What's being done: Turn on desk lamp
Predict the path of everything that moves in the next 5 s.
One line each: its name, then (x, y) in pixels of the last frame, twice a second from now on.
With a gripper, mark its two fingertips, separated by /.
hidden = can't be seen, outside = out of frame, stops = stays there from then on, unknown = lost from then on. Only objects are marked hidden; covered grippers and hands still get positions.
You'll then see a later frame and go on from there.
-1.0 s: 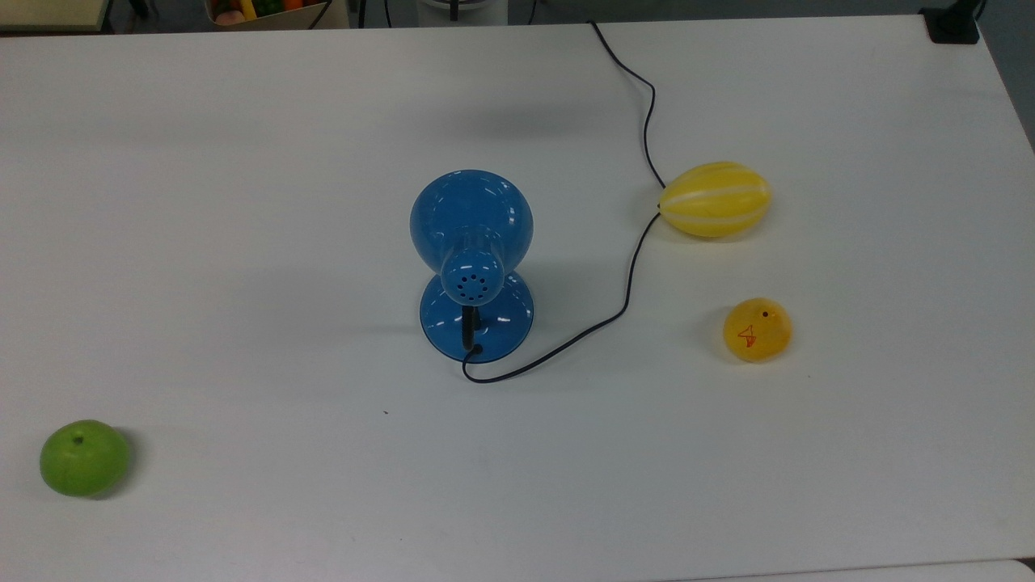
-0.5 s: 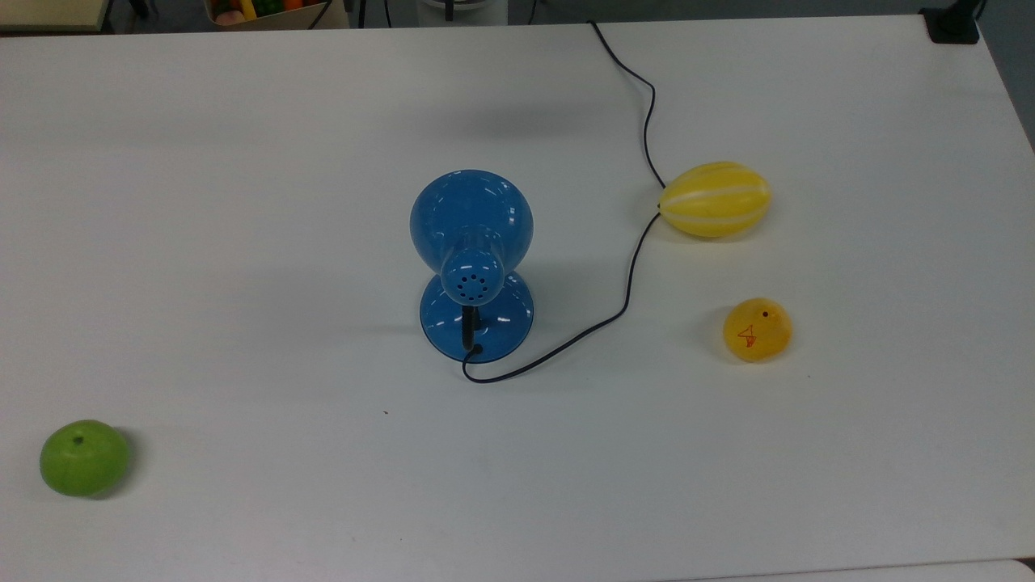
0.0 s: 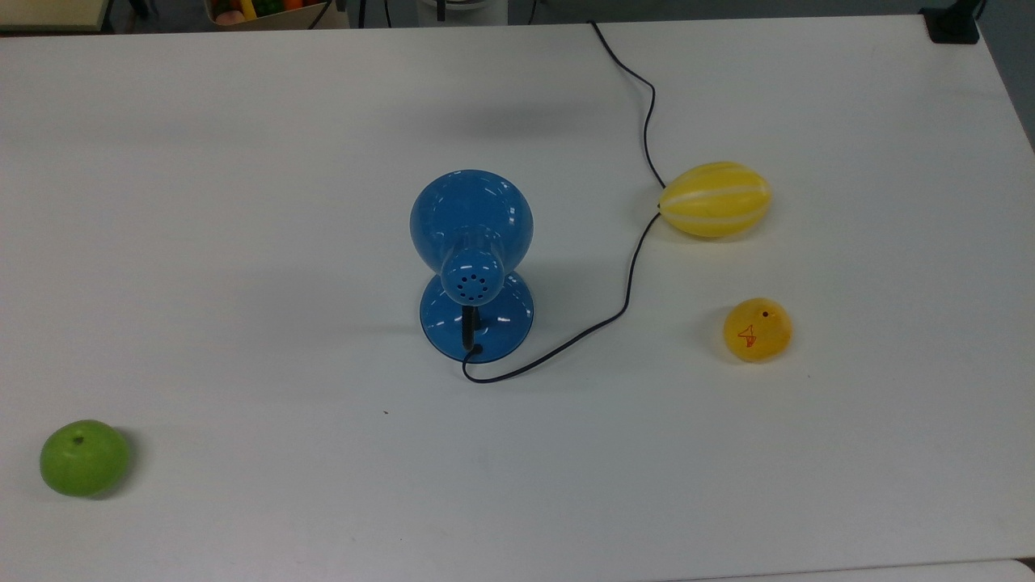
black robot gripper: (438, 19)/(445, 19) (414, 25)/(421, 25) (404, 40)/(411, 40) (437, 119)/(444, 119) (471, 197)/(477, 197) (477, 249)/(484, 249) (478, 268)/(484, 268) (473, 272)/(480, 272) (469, 278)/(475, 278) stops

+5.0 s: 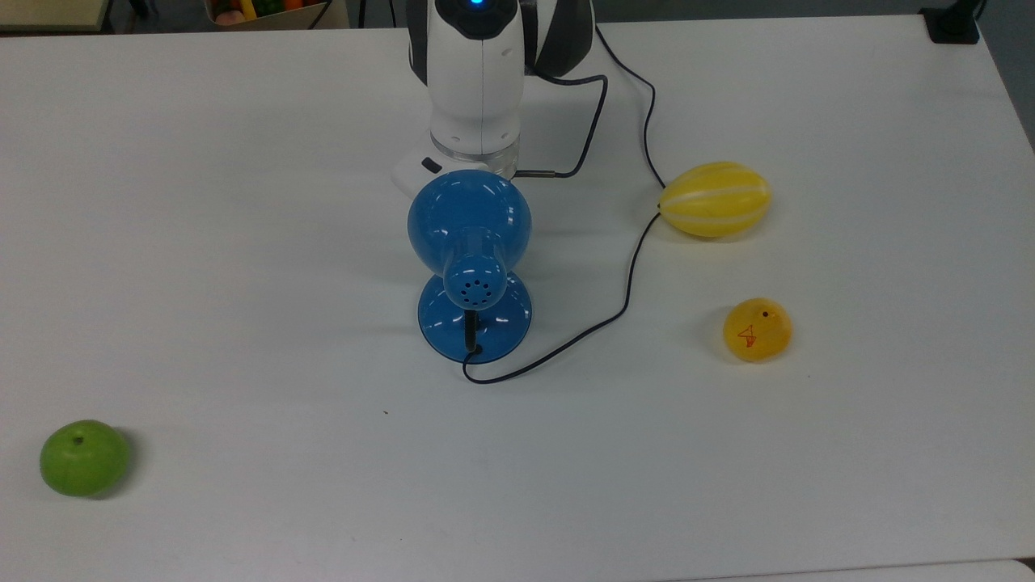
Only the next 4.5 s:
black robot gripper: (467, 281)/(474, 281) (467, 283)/(474, 283) (467, 283)/(474, 283) (467, 283)/(474, 283) (467, 286)/(474, 286) (466, 285)/(473, 285) (459, 249)/(465, 249) (447, 178)/(453, 178) (426, 81)/(433, 81) outside

